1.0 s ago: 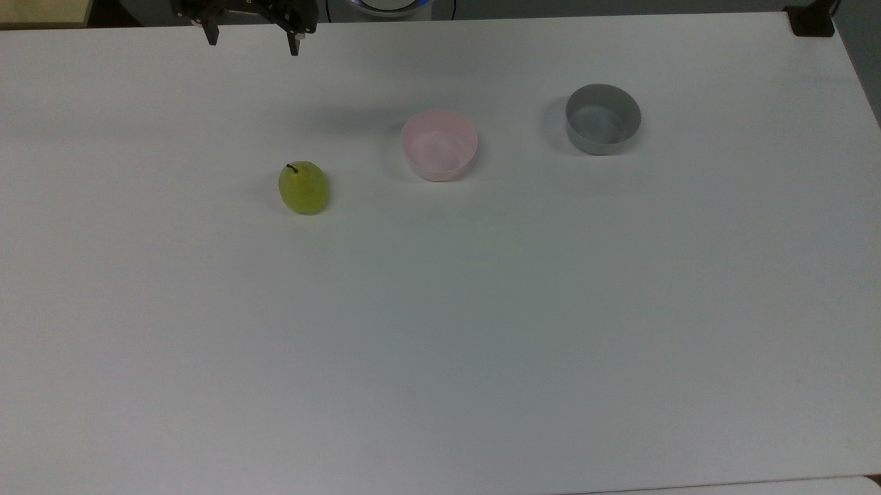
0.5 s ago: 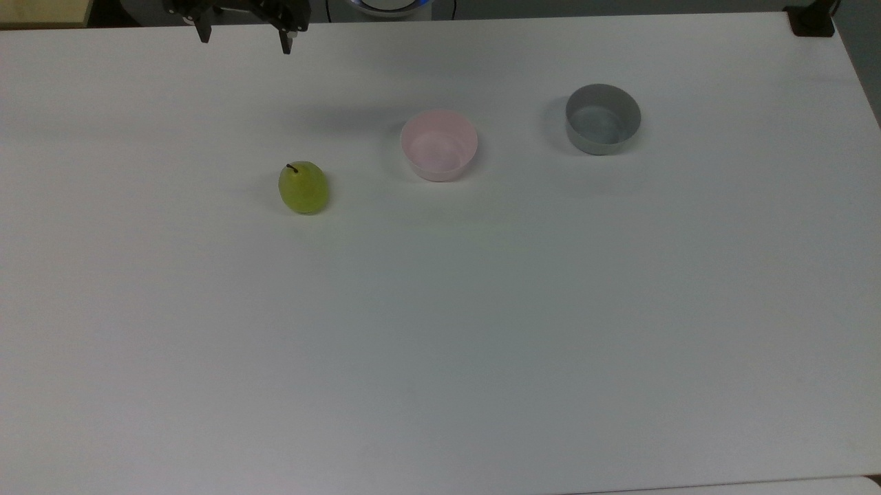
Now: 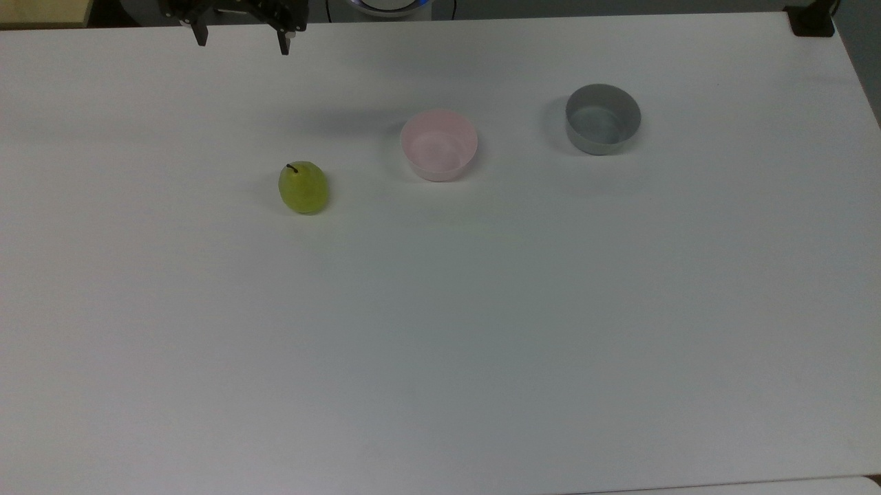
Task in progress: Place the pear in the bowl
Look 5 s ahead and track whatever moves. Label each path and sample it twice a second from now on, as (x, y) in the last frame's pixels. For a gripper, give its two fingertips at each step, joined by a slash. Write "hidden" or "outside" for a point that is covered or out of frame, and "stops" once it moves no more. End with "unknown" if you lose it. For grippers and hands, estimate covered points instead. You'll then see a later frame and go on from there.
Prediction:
green pear: (304, 188) (304, 188) (304, 188) (304, 188) (304, 188) (302, 186) (292, 157) (291, 120) (367, 121) (433, 107) (438, 112)
gripper: (208, 38)/(283, 48) (226, 83)/(298, 86) (257, 142)/(322, 139) (275, 170)/(335, 164) (273, 183)/(330, 176) (278, 185)/(321, 179) (265, 163)/(312, 158) (259, 116)/(310, 112) (340, 123)/(389, 112) (404, 110)/(450, 95) (414, 111)/(457, 96)

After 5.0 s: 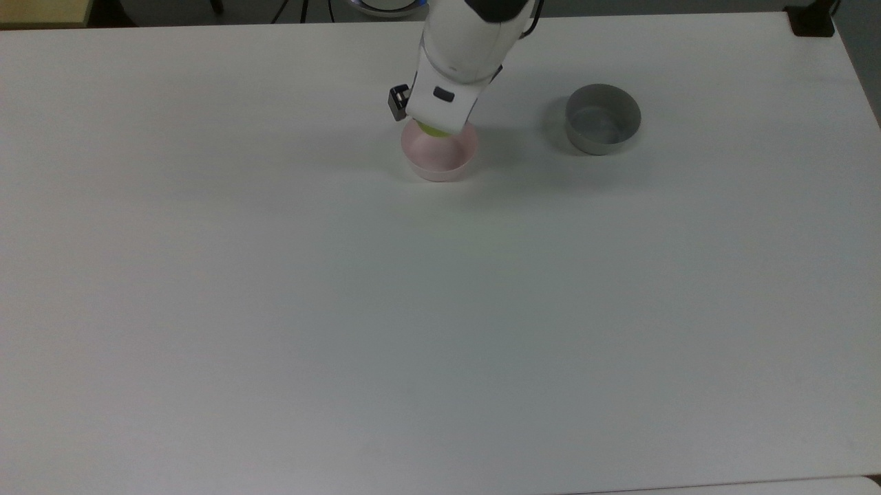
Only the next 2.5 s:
green pear: (438, 113) hidden hidden (429, 166) stops
pink bowl: (439, 146) (439, 146) (439, 146) (436, 164) stops
gripper: (414, 113)/(457, 97) (421, 134)/(460, 118) (420, 142)/(458, 126) (414, 144)/(465, 124) (414, 137)/(468, 118) (371, 86)/(436, 71)

